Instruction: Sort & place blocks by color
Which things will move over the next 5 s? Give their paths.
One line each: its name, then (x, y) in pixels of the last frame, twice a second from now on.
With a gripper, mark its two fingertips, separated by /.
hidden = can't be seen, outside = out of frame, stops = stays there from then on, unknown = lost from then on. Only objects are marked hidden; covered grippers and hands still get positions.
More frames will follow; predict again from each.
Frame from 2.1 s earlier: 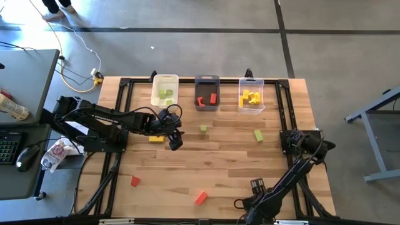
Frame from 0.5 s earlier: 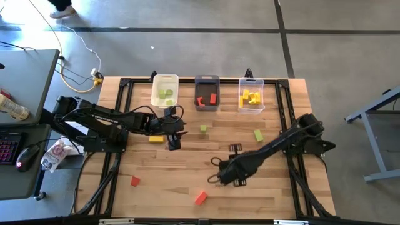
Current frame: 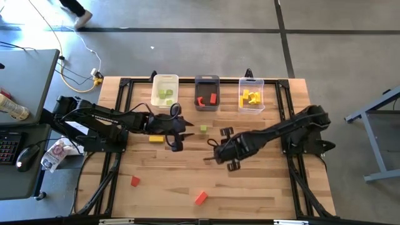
robot's left gripper: (194, 126)/(194, 133) (195, 125)/(196, 134) (195, 124)/(196, 134) (190, 127)/(191, 137) (177, 134)/(178, 144) (167, 140)/(167, 150) (156, 141)/(157, 150) (152, 139)/(153, 147) (153, 135)/(153, 144) (153, 134)/(154, 143) (157, 130)/(158, 139)
robot's right gripper: (223, 150)/(223, 146) (214, 135)/(214, 131) (209, 122)/(209, 118) (209, 99)/(210, 96) (210, 91)/(212, 89) (210, 95)/(212, 93) (209, 100)/(211, 97) (209, 101)/(212, 96) (207, 101)/(212, 96) (207, 105)/(211, 100) (207, 106)/(211, 100)

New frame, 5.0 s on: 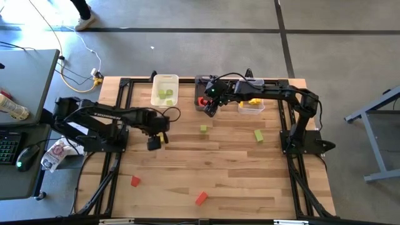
long yellow block: (156, 139) (156, 139) (157, 139) hidden hidden (163, 144) (172, 147) (185, 153) (194, 159) (197, 161) (199, 161)
robot's left gripper: (157, 130)/(158, 139) (154, 128)/(153, 136) (152, 132)/(152, 141) (153, 135)/(152, 143) (154, 138)/(154, 141) (158, 140)/(157, 143) (172, 147)/(171, 150) (185, 155)/(184, 158) (194, 160)/(192, 162) (198, 162)/(196, 164) (199, 162)/(197, 164)
robot's right gripper: (207, 106)/(211, 100) (207, 106)/(211, 100) (207, 106)/(211, 101) (208, 107)/(212, 102) (211, 111)/(215, 105) (211, 130)/(213, 123) (211, 148)/(212, 139) (207, 159)/(205, 150) (204, 161)/(201, 152) (202, 164)/(198, 155) (201, 163)/(199, 160)

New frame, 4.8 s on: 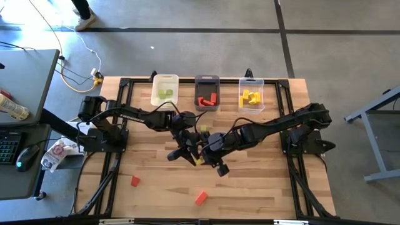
long yellow block: (198, 161) (200, 160) (201, 159) hidden hidden hidden hidden hidden hidden hidden (246, 104)
robot's left gripper: (199, 162)/(197, 164) (200, 161)/(197, 164) (205, 154)/(201, 160) (201, 144)/(200, 151) (200, 143)/(199, 149) (200, 143)/(198, 149) (200, 143)/(198, 149) (200, 143)/(198, 150) (199, 145)/(198, 152) stops
robot's right gripper: (201, 164)/(198, 158) (200, 162)/(200, 161) (207, 160)/(207, 159) (219, 147)/(219, 146) (233, 128)/(234, 127) (245, 106)/(245, 105) (251, 99)/(252, 98) (248, 101)/(249, 100) (248, 99)/(249, 99) (248, 99)/(249, 98) (249, 98)/(253, 95)

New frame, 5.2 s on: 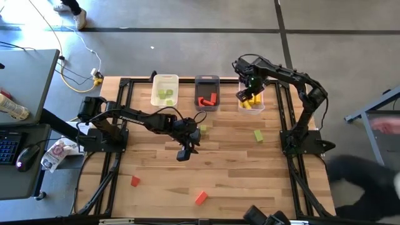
robot's right gripper: (249, 100)/(254, 96) (248, 101)/(253, 98) (248, 107)/(253, 102) (250, 117)/(255, 112) (258, 129)/(262, 124) (266, 134)/(270, 129) (258, 139)/(263, 136) (255, 137)/(261, 134) (256, 138)/(262, 136) (257, 140)/(264, 138) (258, 140)/(261, 139)

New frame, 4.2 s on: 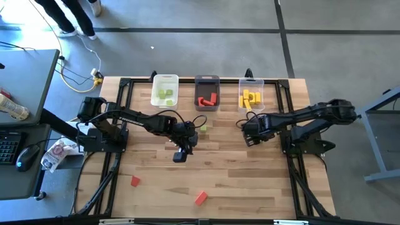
long green block: hidden hidden hidden hidden (218, 151) (216, 154) (214, 157) (213, 159) (212, 159) (208, 154) hidden
robot's left gripper: (194, 147)/(193, 154) (194, 148)/(192, 154) (194, 147)/(193, 154) (203, 146)/(201, 153) (208, 149)/(205, 156) (211, 150)/(208, 157) (214, 153)/(211, 161) (214, 157)/(211, 162) (213, 160)/(212, 161) (209, 155)/(209, 157) (196, 138)/(195, 139)
robot's right gripper: (257, 140)/(263, 137) (256, 140)/(263, 138) (257, 140)/(260, 139) (234, 148)/(235, 146) (221, 156)/(222, 154) (220, 161)/(220, 159) (216, 162)/(215, 159) (216, 162)/(216, 160) (217, 163)/(216, 160) (216, 162)/(215, 157) (215, 160)/(215, 155)

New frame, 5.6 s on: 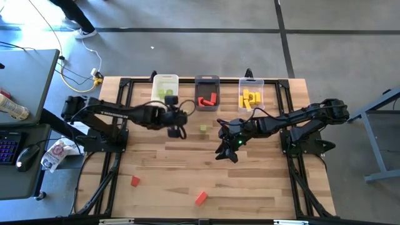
robot's left gripper: (182, 113)/(182, 114) (171, 97)/(171, 98) (165, 97)/(166, 98) (166, 99)/(167, 100) (164, 96)/(168, 101) (166, 95)/(169, 100) (160, 113)/(164, 119) (151, 132)/(155, 138) (145, 148)/(150, 153) (135, 163)/(141, 167) (129, 174)/(135, 177)

